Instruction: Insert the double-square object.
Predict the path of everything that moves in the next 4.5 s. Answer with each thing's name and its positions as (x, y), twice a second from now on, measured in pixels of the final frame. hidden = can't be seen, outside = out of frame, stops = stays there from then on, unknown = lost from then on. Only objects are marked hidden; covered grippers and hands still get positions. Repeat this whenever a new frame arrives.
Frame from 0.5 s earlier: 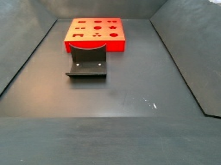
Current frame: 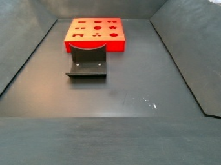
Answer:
red double-square peg: hidden hidden hidden (94, 1) (88, 3) (83, 5) (80, 8) (81, 9) (77, 10) (78, 13)

